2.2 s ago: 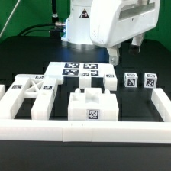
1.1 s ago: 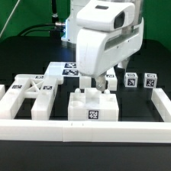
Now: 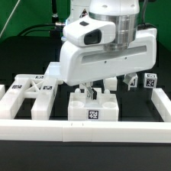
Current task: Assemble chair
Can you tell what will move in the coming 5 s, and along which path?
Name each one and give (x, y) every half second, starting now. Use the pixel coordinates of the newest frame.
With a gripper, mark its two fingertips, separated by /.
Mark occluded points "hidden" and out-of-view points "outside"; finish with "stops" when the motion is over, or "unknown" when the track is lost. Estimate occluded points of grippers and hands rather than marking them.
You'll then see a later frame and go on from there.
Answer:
white chair seat: (93, 106) (93, 106) (93, 106) (93, 106) (93, 106) (101, 107) (121, 110) (130, 112) (133, 113) stops
gripper: (95, 97)/(121, 91) (97, 99)/(127, 97) (97, 104)/(127, 102) (103, 108)/(125, 106) (113, 107)/(115, 107) (115, 107)/(116, 107) (144, 111)/(146, 111) (154, 115)/(155, 115) (144, 114)/(156, 114) (130, 89)/(162, 86) (118, 77)/(149, 74)

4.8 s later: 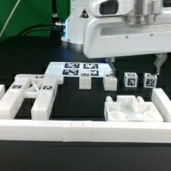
white chair leg: (110, 80) (110, 80) (110, 80) (110, 80) (110, 80) (110, 80) hidden hidden hidden hidden (115, 63)
gripper: (117, 76)/(149, 74) (115, 78)/(146, 75) (105, 78)/(133, 77) (102, 75)/(130, 75) (95, 74)/(122, 74) (97, 77)/(123, 77) (96, 81)/(122, 81) (97, 82)/(121, 82) (105, 83)/(116, 82) (108, 63)/(120, 62) (108, 65)/(121, 63)

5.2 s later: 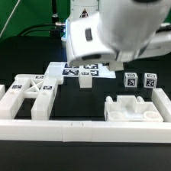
white chair leg: (115, 63) (117, 62) (119, 64) (128, 75) (139, 79) (150, 82) (155, 90) (157, 92) (157, 95) (155, 98) (155, 98)
gripper: (109, 61)/(122, 59) (110, 61)/(124, 59) (113, 58)/(128, 57) (122, 65)/(137, 64) (130, 69)/(146, 68) (142, 70)/(157, 69) (147, 78)/(162, 77) (149, 79)/(164, 78) (149, 84)/(164, 83) (146, 88)/(165, 86) (140, 86)/outside

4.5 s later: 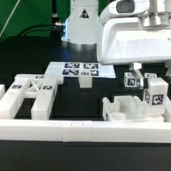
white chair seat: (132, 114) (132, 114) (132, 114) (132, 114) (132, 114) (132, 114) (132, 114) (133, 114) (134, 113) (138, 114) (142, 114)
white chair leg: (155, 98) (155, 98) (155, 98) (155, 98) (155, 98) (156, 98) (156, 98) (157, 98) (157, 98) (160, 99) (163, 99)
gripper: (146, 88)/(165, 86) (140, 86)/outside (137, 76)/outside (140, 79)/outside (142, 85)/outside (141, 90)/outside (150, 89)/(165, 87) (149, 87)/(165, 87) (151, 86)/(167, 88) (155, 87)/(169, 90) (159, 87)/outside

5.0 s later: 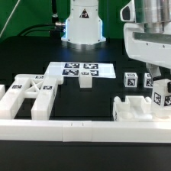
gripper: (159, 87)/outside (152, 86)/outside (148, 89)/outside (149, 90)/outside (154, 91)/outside (160, 90)/outside (156, 89)/outside (154, 88)/(169, 89) (155, 88)/(168, 90) (160, 87)/(169, 91) (155, 86)/outside

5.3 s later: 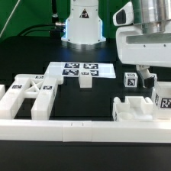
gripper: (151, 88)/outside (150, 87)/outside (148, 91)/outside (155, 91)/outside (157, 91)/outside (160, 90)/outside (162, 88)/outside (150, 88)/outside (147, 90)/outside (148, 92)/outside (152, 93)/outside

